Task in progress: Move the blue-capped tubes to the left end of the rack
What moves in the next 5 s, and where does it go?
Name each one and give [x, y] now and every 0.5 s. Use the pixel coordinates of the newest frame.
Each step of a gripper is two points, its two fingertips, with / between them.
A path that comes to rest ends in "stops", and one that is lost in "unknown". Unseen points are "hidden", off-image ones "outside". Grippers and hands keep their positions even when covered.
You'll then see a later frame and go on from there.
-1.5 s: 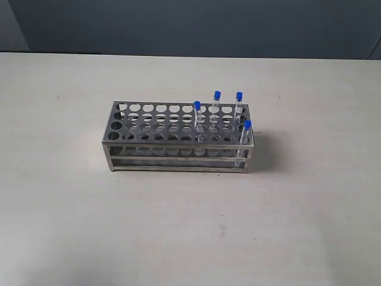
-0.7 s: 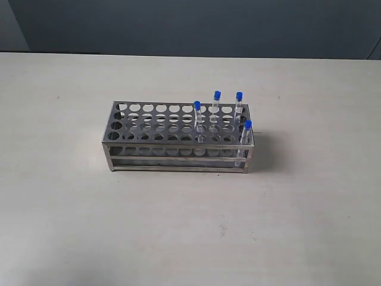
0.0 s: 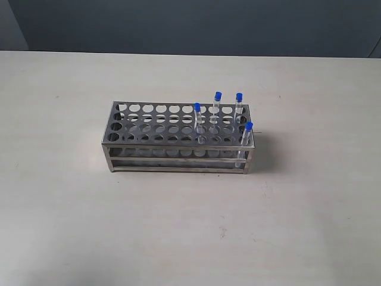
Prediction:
blue-capped clear tube: [242, 144] [242, 144] [242, 144] [242, 144] [242, 144] [242, 144] [242, 144] [243, 144] [249, 97] [173, 71] [129, 85]
robot's right gripper: outside outside outside outside [341, 13]/[341, 13] [234, 118]/[248, 108] [238, 125]/[251, 116] [238, 126]/[245, 121] [244, 75]/[252, 70] [167, 48]/[173, 42] [111, 62]/[115, 56]

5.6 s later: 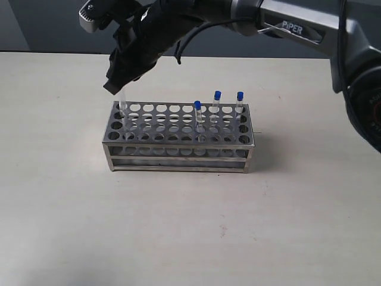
blue-capped clear tube: [122, 101] [120, 107] [121, 114] stops
blue-capped clear tube: [199, 123] [199, 123] [199, 123] [199, 123] [199, 123] [199, 123] [199, 123] [200, 110] [164, 92] [128, 94] [122, 111]
robot's right gripper: [111, 79]/[116, 73] [105, 88]/[110, 83] [99, 94]/[110, 84] [176, 76]/[188, 67] [190, 93]/[202, 86] [183, 107]/[195, 101] [190, 114]/[196, 110] [190, 102]/[195, 99] [155, 83]/[160, 78] [114, 85]/[119, 79] [115, 98]/[119, 92]

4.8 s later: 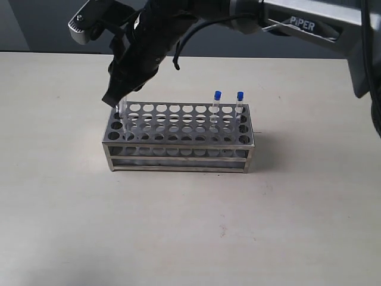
blue-capped clear tube: [123, 108] [121, 116] [120, 121] [120, 123] stops
blue-capped clear tube: [215, 113] [215, 113] [215, 113] [215, 113] [215, 113] [215, 113] [215, 113] [215, 113] [214, 114] [218, 84] [167, 89]
robot's right gripper: [114, 92]/[118, 86] [112, 102]/[116, 96] [110, 108]/[115, 103] [106, 114]/[111, 109] [102, 127]/[115, 113] [97, 109]/[110, 94] [187, 83]/[201, 72] [202, 100]/[216, 91] [205, 106]/[210, 102] [208, 72]/[213, 68] [145, 64]/[150, 58]

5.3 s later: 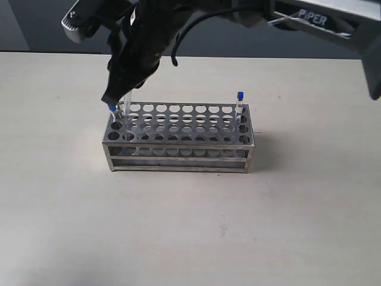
blue-capped clear tube: [127, 98] [123, 106] [120, 112] [117, 109] [121, 114] [119, 116] [115, 116] [113, 114] [114, 116] [116, 126] [118, 132]
robot's right gripper: [115, 88]/[119, 81] [114, 98]/[118, 92] [107, 113]/[111, 106] [113, 106]/[117, 99] [120, 110]/[123, 104] [114, 115]/[117, 109] [104, 114]/[108, 108] [96, 107]/[100, 102] [99, 105]/[103, 100] [107, 121]/[111, 116] [109, 128]/[119, 115]

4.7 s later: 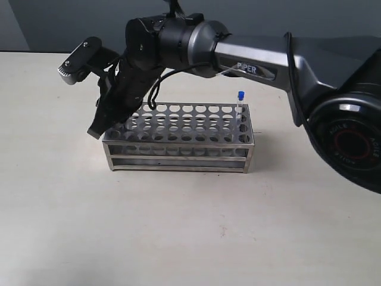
blue-capped clear tube: [238, 114] [238, 114] [238, 114] [238, 114] [238, 114] [238, 114] [238, 112] [241, 99] [241, 80] [177, 92] [136, 107]
robot's right gripper: [107, 124]/[114, 116] [109, 124]/[120, 110] [114, 101]/[126, 88] [215, 76]/[229, 66] [221, 95]/[235, 88] [227, 101]/[238, 95] [229, 101]/[235, 98] [231, 87]/[237, 83] [232, 62]/[238, 59] [164, 66]/[169, 62] [120, 89]/[125, 83]

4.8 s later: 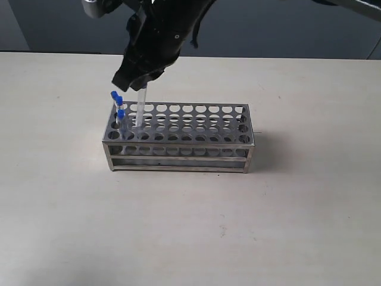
blue-capped clear tube: [141, 104] [131, 109] [121, 114] [116, 121] [116, 129] [115, 137] [116, 140] [117, 142] stops
robot's right gripper: [130, 84]/[135, 79] [109, 83]/[115, 78] [111, 96]/[116, 91] [105, 107]/[110, 101] [98, 115]/[102, 109] [97, 129]/[103, 121] [95, 125]/[111, 109] [132, 47]/[132, 47] outside outside outside

